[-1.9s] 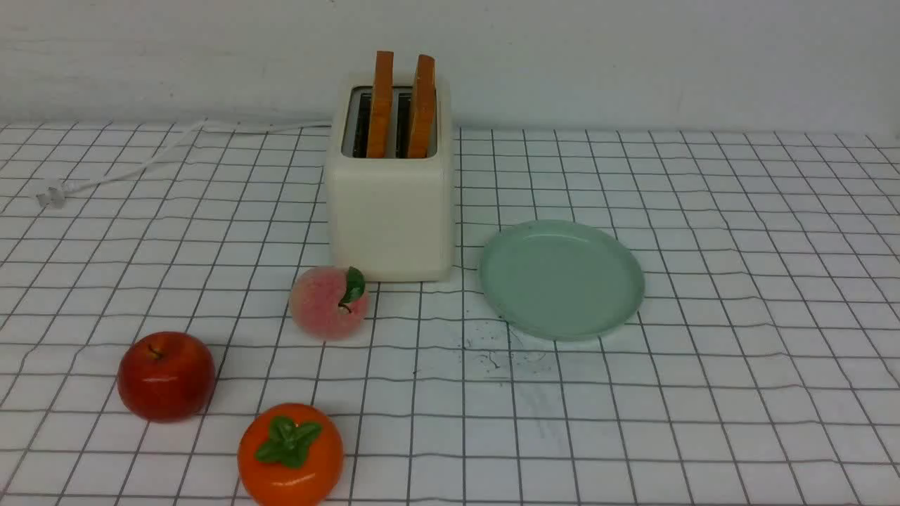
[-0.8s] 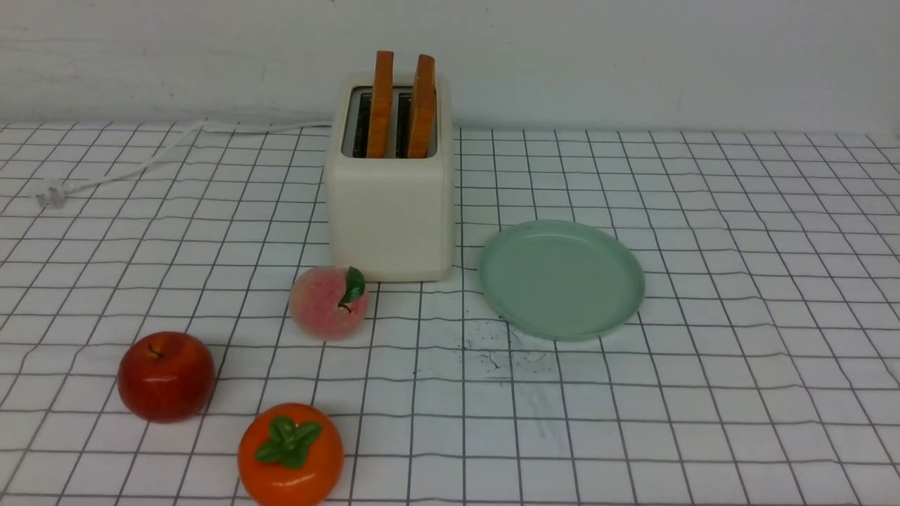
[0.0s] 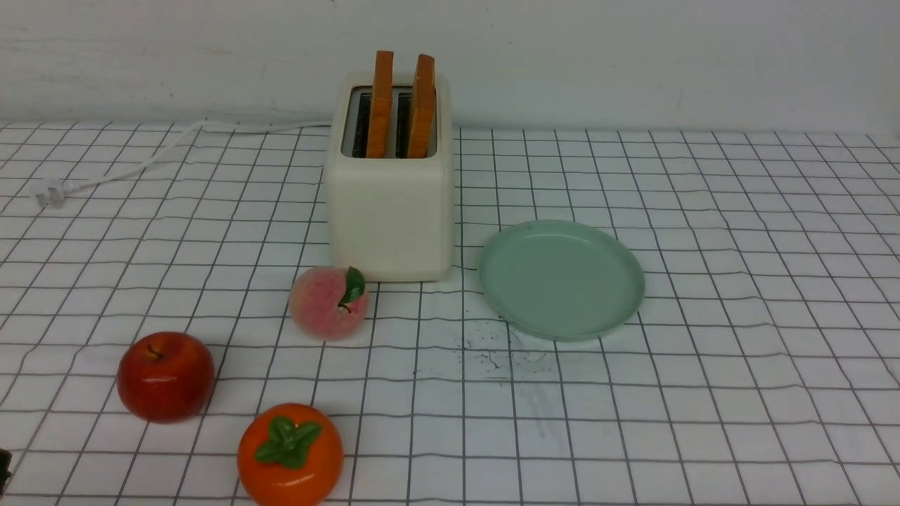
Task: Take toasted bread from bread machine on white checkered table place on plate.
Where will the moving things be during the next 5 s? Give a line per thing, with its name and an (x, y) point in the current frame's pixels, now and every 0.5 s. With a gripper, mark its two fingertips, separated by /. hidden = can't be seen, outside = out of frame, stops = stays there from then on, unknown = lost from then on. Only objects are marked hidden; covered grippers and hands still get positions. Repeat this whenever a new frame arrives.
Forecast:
toasted bread slice: (380, 114) (380, 114) (380, 114) (380, 114) (380, 114) (380, 114) (371, 68) (428, 44) (543, 104) (596, 242) (570, 257)
robot's left gripper: outside outside (52, 268)/(52, 268) (277, 73)/(277, 73) (349, 77)/(390, 87) (357, 79)/(401, 87) (367, 91)/(377, 93) outside (558, 103)/(569, 102) (578, 199)/(587, 199) (556, 206)/(584, 206)

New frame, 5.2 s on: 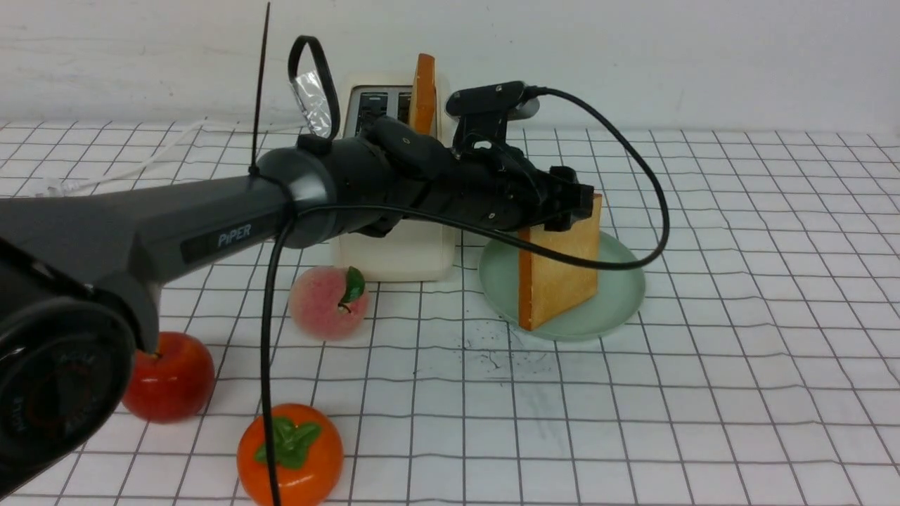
toasted bread slice: (560, 263) (533, 261) (546, 280) stops
toasted bread slice: (422, 115) (422, 115) (422, 115) (422, 115) (422, 115) (420, 113) (418, 111) (420, 74) (423, 28) (557, 34) (591, 174)
robot's left gripper: (549, 205)/(593, 205) (558, 196)/(581, 198) (597, 129)/(597, 129) (335, 28)/(335, 28) (154, 19)/(154, 19) (155, 18)/(155, 18) (155, 18)/(155, 18) (155, 20)/(155, 20) (155, 27)/(155, 27) (153, 89)/(153, 89) (295, 240)/(295, 240)
robot's right gripper: outside outside outside (793, 279)/(797, 278) (502, 142)/(509, 141) (409, 94)/(461, 91) (408, 116)/(436, 114) (412, 105)/(425, 104) (422, 13)/(436, 13) outside (639, 139)/(647, 145)

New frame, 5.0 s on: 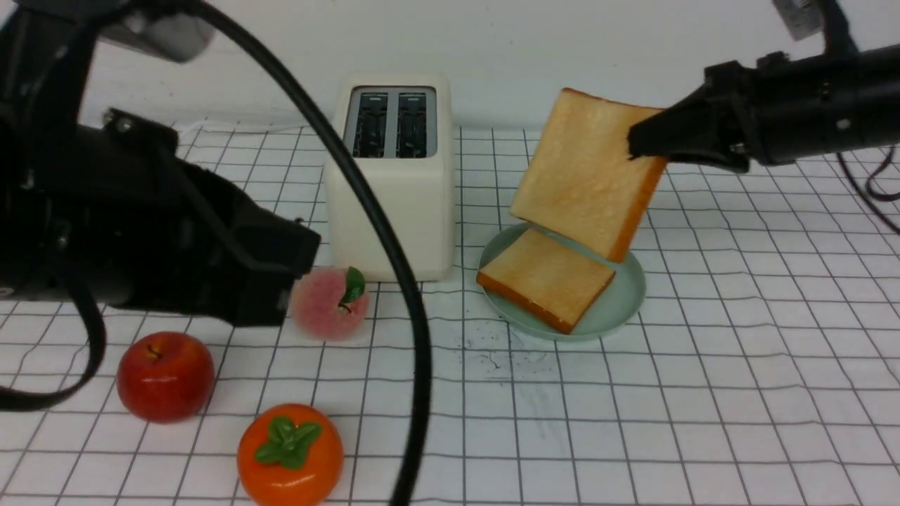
toasted bread slice: (591, 174) (554, 235) (560, 255) (565, 271) stops
robot's left gripper: (295, 240)/(295, 240) (346, 259)/(346, 259) (348, 254)/(348, 254) (338, 190)/(338, 190) (133, 216)/(133, 216) (123, 397)/(123, 397) (139, 427)/(139, 427) (138, 427)/(139, 427) (140, 432)/(142, 433) (140, 432)/(142, 433) (134, 436)/(136, 437)
robot's right gripper: (639, 139)/(647, 145) (583, 209)/(590, 215) (595, 238)/(618, 253) (757, 167)/(783, 173) outside outside outside outside outside stops

